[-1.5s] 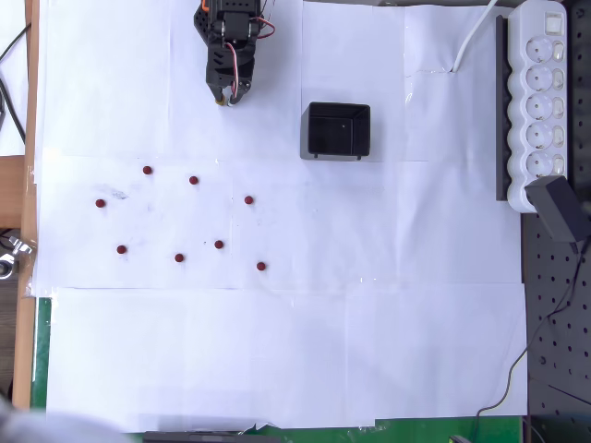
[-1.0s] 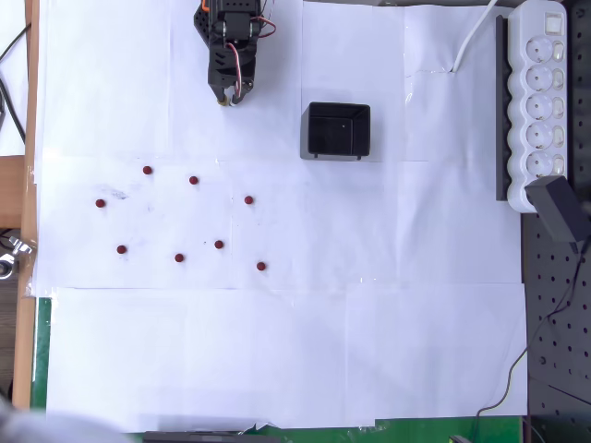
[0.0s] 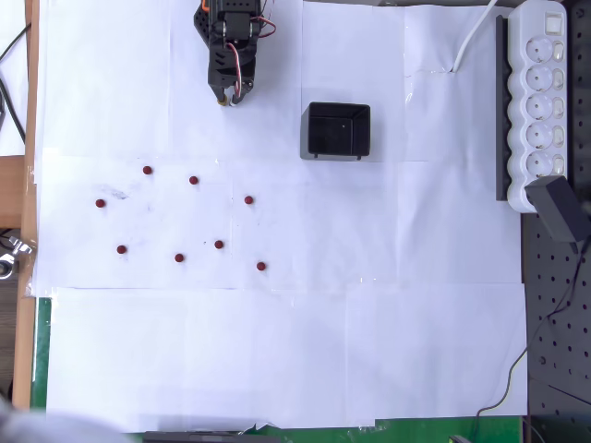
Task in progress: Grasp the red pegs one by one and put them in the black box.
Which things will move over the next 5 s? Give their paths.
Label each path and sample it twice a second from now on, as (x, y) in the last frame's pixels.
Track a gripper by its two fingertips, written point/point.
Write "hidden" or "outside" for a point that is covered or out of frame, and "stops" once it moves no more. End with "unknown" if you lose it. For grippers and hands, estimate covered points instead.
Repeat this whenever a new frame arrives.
red peg: (248, 200) (248, 200) (248, 200) (248, 200) (248, 200) (248, 200) (248, 200) (250, 200) (252, 197) (278, 179) (340, 144)
black robot gripper: (223, 102)/(234, 103) (225, 122)/(239, 122) (227, 141)/(245, 140) (231, 156)/(249, 155) (235, 174)/(254, 172) (237, 187)/(256, 185) (238, 199)/(257, 196) (241, 203)/(259, 201) (245, 199)/(259, 197) (270, 180)/(286, 179) (331, 145)/(348, 144)

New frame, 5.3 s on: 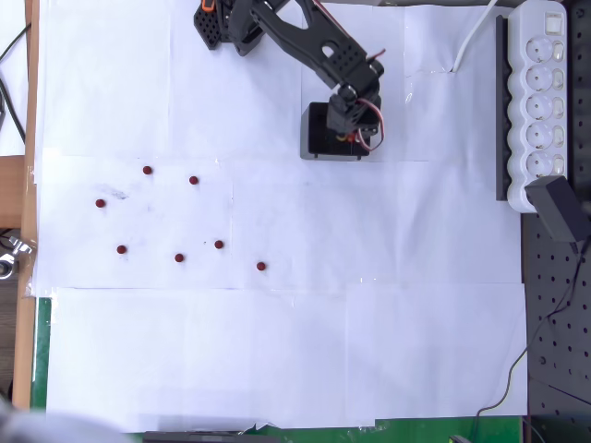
red peg: (351, 138) (334, 145) stops
red peg: (194, 180) (194, 180) (194, 180) (194, 180) (194, 180) (194, 180) (193, 180) (211, 174) (256, 159) (300, 144) (318, 142)
black robot gripper: (342, 138)/(358, 138) (327, 135)/(353, 137) (260, 145)/(288, 146) (222, 154)/(250, 157) (206, 162)/(229, 167) (193, 170)/(216, 176) (188, 176)/(210, 183) (204, 173)/(224, 179) (248, 158)/(267, 163) (292, 143)/(309, 146) (312, 137)/(333, 141)

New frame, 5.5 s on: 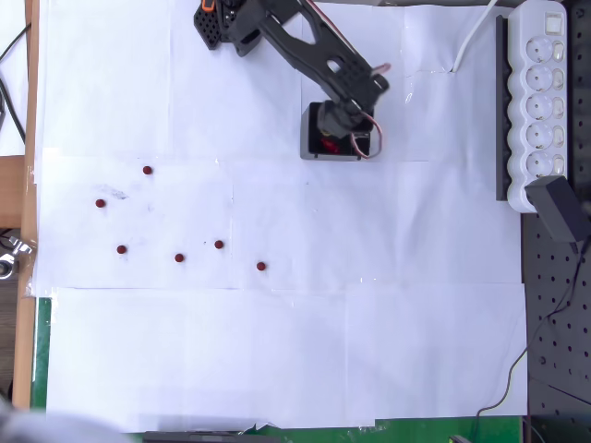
red peg: (147, 170) (147, 170) (147, 170) (147, 170) (147, 171) hidden hidden hidden (338, 133) (337, 135) (334, 138)
black robot gripper: (325, 133)/(353, 138) (236, 140)/(258, 148) (161, 146)/(178, 157) (151, 155)/(169, 166) (142, 164)/(159, 175) (158, 162)/(174, 171) (179, 157)/(195, 164) (213, 151)/(229, 155) (296, 138)/(313, 141) (293, 137)/(310, 141) (232, 143)/(250, 150)

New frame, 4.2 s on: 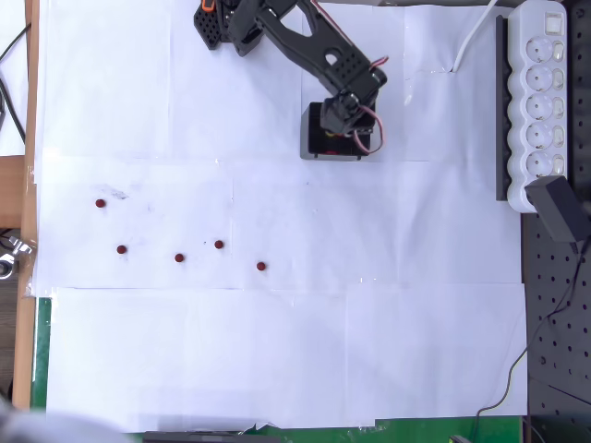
red peg: (100, 203) (100, 203) (100, 203) (100, 203) (100, 203) (100, 203) (99, 203) (99, 203) (96, 202) (119, 185) (199, 150)
black robot gripper: (330, 133)/(346, 135) (269, 139)/(286, 145) (208, 145)/(226, 154) (147, 151)/(166, 164) (126, 168)/(145, 181) (108, 182)/(125, 196) (101, 188)/(117, 200) (94, 193)/(109, 204) (89, 196)/(102, 206) (112, 181)/(125, 190) (191, 147)/(206, 152)

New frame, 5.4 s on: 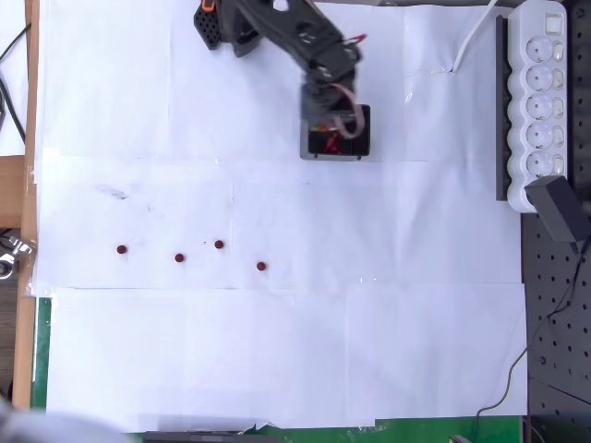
red peg: (324, 127) (335, 135) hidden hidden (323, 135) (323, 135) (323, 135) (323, 135) (323, 135) hidden hidden
red peg: (260, 266) (260, 266) (260, 266) (260, 266) (260, 266) (260, 266) (260, 266) (260, 266) (257, 267) (281, 224) (311, 171)
black robot gripper: (316, 127)/(332, 127) (328, 132)/(344, 132) (323, 146)/(350, 147) (273, 184)/(298, 186) (243, 217)/(266, 219) (248, 240)/(269, 240) (251, 259)/(271, 257) (250, 266)/(270, 264) (249, 267)/(264, 265) (273, 225)/(288, 223) (303, 171)/(319, 170)

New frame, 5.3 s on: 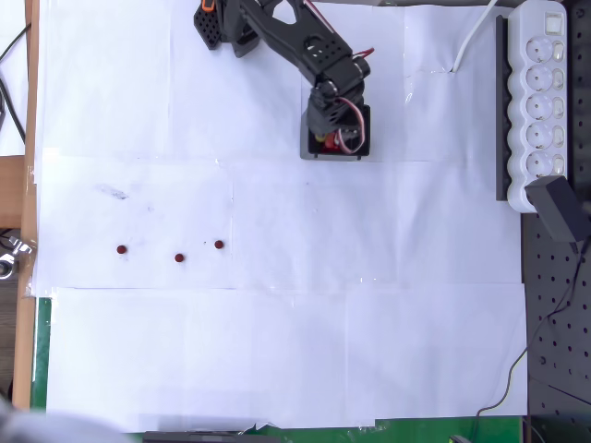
red peg: (219, 245) (219, 245) (219, 245) (219, 245) (219, 245) (219, 245) (219, 245) (219, 245) (216, 235) (218, 221) (284, 171)
black robot gripper: (320, 138)/(338, 138) (292, 150)/(314, 149) (264, 162)/(290, 160) (235, 180)/(263, 179) (218, 210)/(243, 209) (215, 232)/(238, 232) (211, 239)/(235, 241) (211, 244)/(235, 246) (208, 234)/(227, 236) (211, 220)/(225, 222) (277, 171)/(292, 170)

